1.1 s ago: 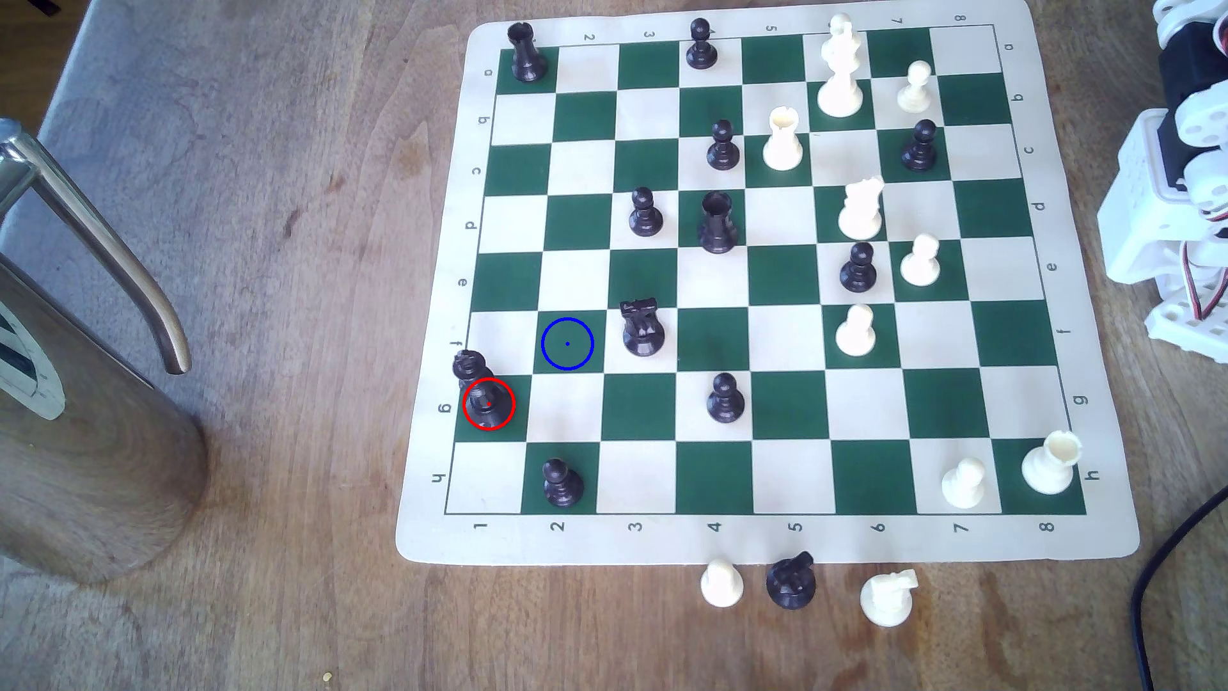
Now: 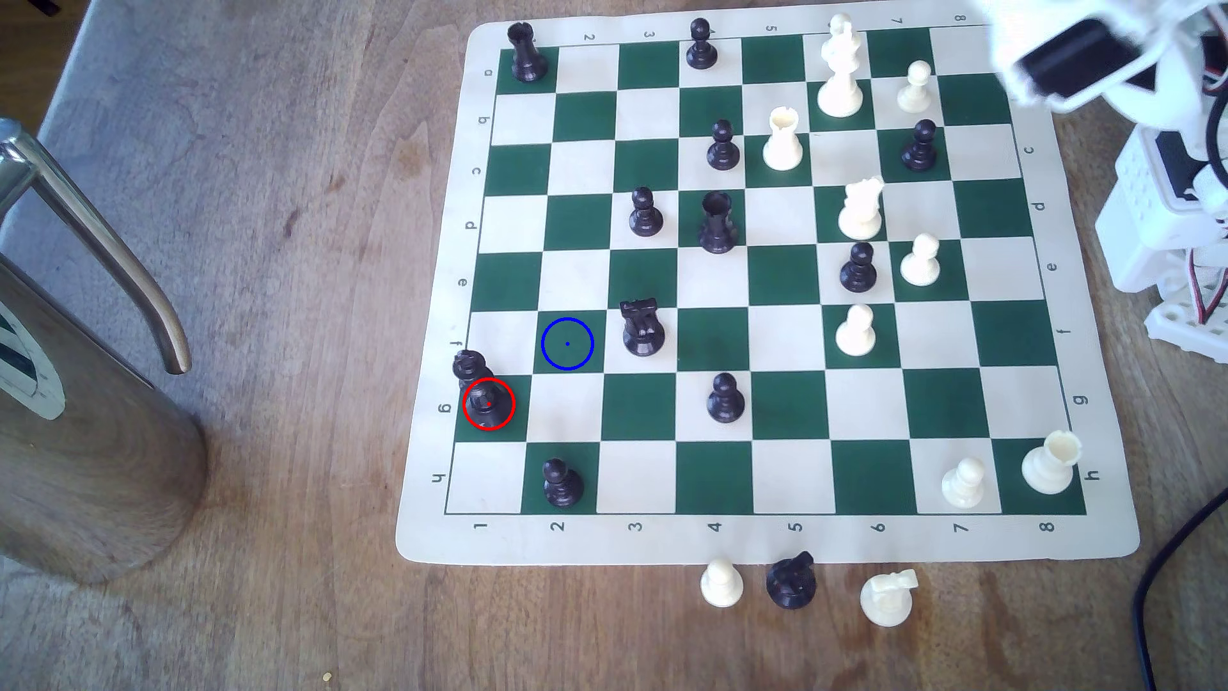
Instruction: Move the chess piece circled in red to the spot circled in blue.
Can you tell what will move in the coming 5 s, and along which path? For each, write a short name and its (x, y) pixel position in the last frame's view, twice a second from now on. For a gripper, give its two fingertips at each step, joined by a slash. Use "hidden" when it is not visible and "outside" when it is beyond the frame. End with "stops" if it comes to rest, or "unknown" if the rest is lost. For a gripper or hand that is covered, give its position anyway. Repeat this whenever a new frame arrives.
gripper: outside (686, 200)/(686, 200) (672, 267)/(672, 267) (653, 299)/(653, 299) (558, 342)/(555, 373) (499, 317)/(491, 358) (493, 335)/(483, 385) (469, 337)/(457, 386) (467, 348)/(456, 392) (472, 359)/(462, 401) (471, 357)/(468, 367)

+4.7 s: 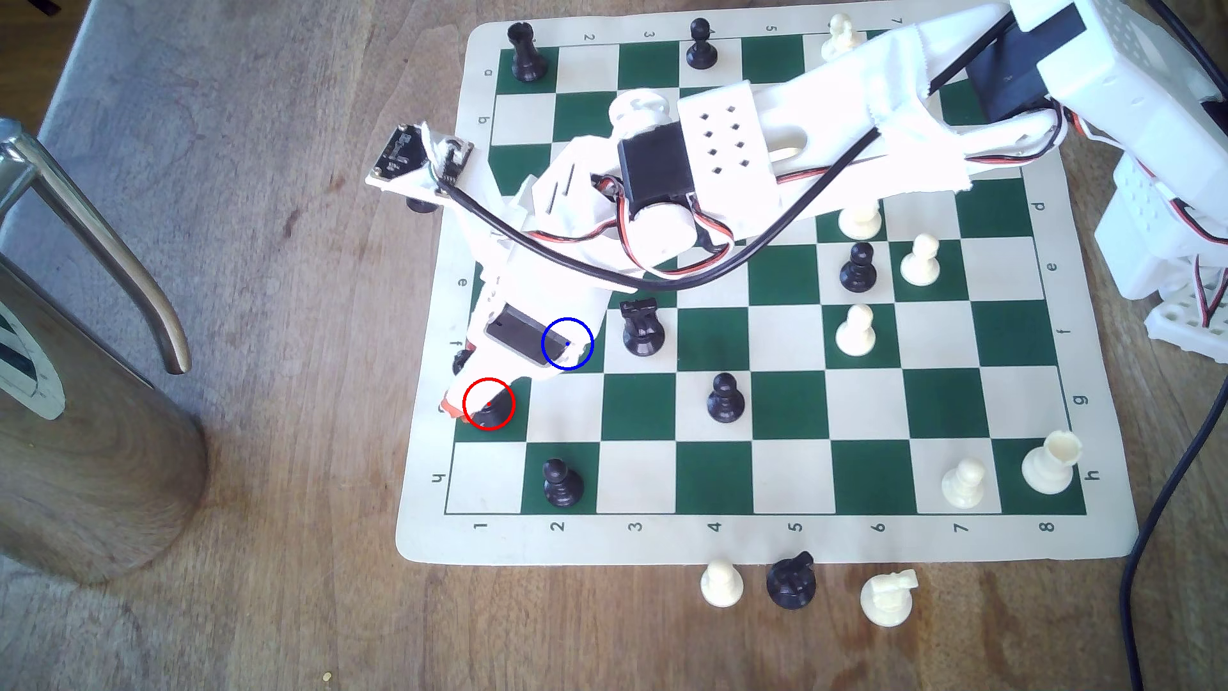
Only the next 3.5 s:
black chess king: (483, 390) (483, 384) (464, 365) (493, 326) (529, 316) (559, 309) (562, 316) (564, 322)
gripper: (470, 358)/(460, 396) (471, 357)/(468, 367) (451, 342)/(447, 353) (479, 301)/(476, 312) (524, 261)/(520, 271) (543, 284)/(540, 294) (551, 296)/(542, 327) (571, 267)/(562, 313)

